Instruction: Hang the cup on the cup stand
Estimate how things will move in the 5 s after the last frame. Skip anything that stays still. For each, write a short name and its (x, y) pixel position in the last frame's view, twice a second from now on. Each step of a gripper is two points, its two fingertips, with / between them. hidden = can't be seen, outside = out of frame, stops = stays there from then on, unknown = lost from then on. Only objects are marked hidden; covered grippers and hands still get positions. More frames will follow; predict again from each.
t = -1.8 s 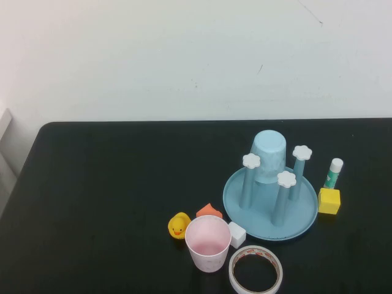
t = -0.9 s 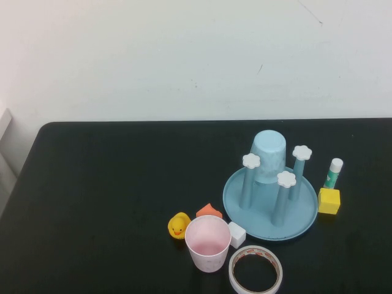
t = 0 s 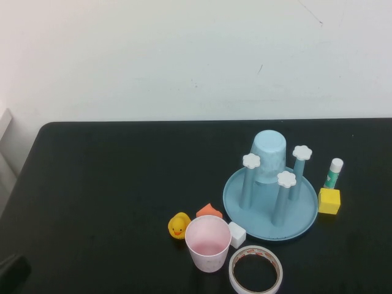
pink plastic cup: (208, 243) (208, 243) (208, 243) (208, 243) (208, 243) (209, 240) (212, 232) (211, 221) (197, 184) (197, 129) (208, 137)
robot's left gripper: (20, 259)/(20, 259) (69, 186)/(69, 186) (157, 199)/(157, 199) (196, 211)/(218, 222) (200, 227)/(223, 239) (208, 244)/(210, 245) (213, 182)/(214, 182) (200, 209)/(201, 209) (182, 149)/(183, 150) (168, 101)/(168, 101) (182, 111)/(183, 111)

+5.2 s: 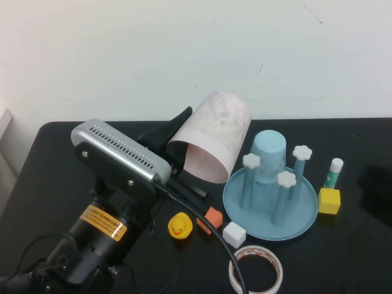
pink plastic cup: (210, 138) (210, 138) (199, 130) (198, 131) (186, 126) (180, 120) (186, 122) (201, 129) (201, 130) (218, 113) (264, 74)
robot's left gripper: (183, 111)/(183, 111) (183, 111)/(183, 111) (179, 109)/(180, 109) (178, 108)/(179, 108) (169, 107)/(170, 107) (164, 102)/(165, 103) (163, 102)/(164, 102) (179, 106)/(180, 106) (177, 106)/(178, 107) (171, 105)/(178, 108) (134, 102)/(160, 112)
robot's right gripper: (365, 178)/(366, 199) (301, 116)/(307, 143) (230, 89)/(242, 116) (214, 98)/(228, 124) (195, 97)/(211, 125) (187, 86)/(204, 113) (187, 87)/(203, 112) (178, 90)/(198, 123) (179, 96)/(197, 123) (179, 84)/(198, 109) (227, 47)/(248, 61)

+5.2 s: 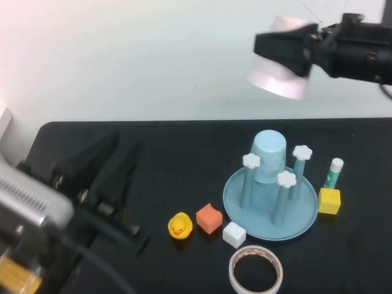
pink plastic cup: (283, 58) (303, 93) (311, 123) (305, 151) (304, 173) stops
robot's left gripper: (117, 135)/(134, 141) (123, 188)/(123, 188) (130, 200)/(131, 200) (132, 204)/(132, 204) (127, 210)/(128, 210) (89, 293)/(90, 293) (47, 291)/(48, 291) stops
robot's right gripper: (262, 45)/(283, 42) (290, 95)/(309, 68) (287, 129)/(306, 110) (284, 140)/(301, 121) (296, 142)/(314, 121) (356, 100)/(356, 99) outside outside outside outside outside

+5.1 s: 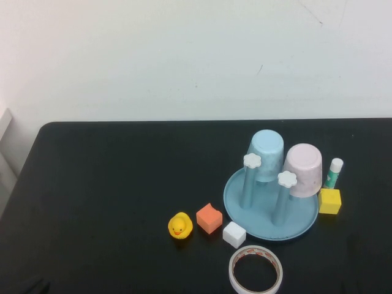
robot's left gripper: (47, 291)/(47, 291) (47, 291)/(47, 291) (47, 291)/(47, 291) (47, 292)/(47, 292) (1, 272)/(1, 272) outside outside stops

